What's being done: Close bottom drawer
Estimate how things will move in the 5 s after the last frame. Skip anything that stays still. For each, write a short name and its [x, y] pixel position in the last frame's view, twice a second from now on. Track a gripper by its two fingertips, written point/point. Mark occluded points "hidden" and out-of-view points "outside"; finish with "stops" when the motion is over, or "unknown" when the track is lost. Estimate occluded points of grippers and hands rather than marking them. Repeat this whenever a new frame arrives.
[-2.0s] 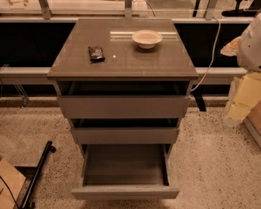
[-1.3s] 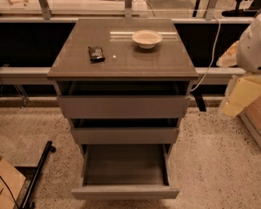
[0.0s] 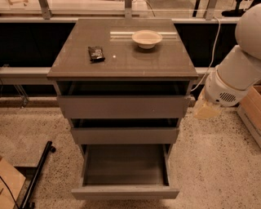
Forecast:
robot gripper with yellow fingers: [196, 108]/[197, 117] [191, 114]/[191, 123] [182, 124]/[182, 132] [171, 137]/[172, 144] [160, 149]/[162, 155] [157, 157]/[159, 162] [155, 165]/[157, 170] [156, 174]/[158, 179] [158, 178]/[160, 183] [160, 182]/[162, 187] [162, 186]/[164, 191]

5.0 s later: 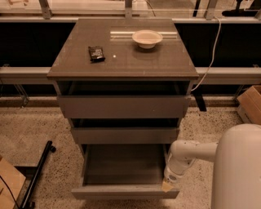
gray drawer: [126, 171] [126, 171] [126, 171] [126, 170] [126, 167] [126, 165] [126, 163] [126, 158] [126, 153] [126, 150] [126, 147]
robot gripper with yellow fingers: [162, 186]/[164, 191] [161, 188]/[163, 193] [159, 190]/[162, 195] [158, 195]/[160, 199] [157, 196]/[159, 200] [156, 195]/[158, 200] [155, 193]/[157, 197] [154, 190]/[157, 193] [153, 179]/[155, 182] [152, 179]/[155, 182] [151, 173]/[154, 177]

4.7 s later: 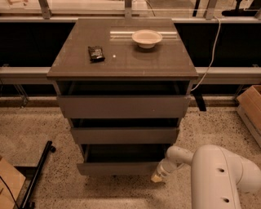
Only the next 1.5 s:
gray drawer: [126, 150] [126, 146] [126, 143] [126, 141]
robot gripper with yellow fingers: [152, 178]/[154, 182] [150, 171]/[153, 174] stops

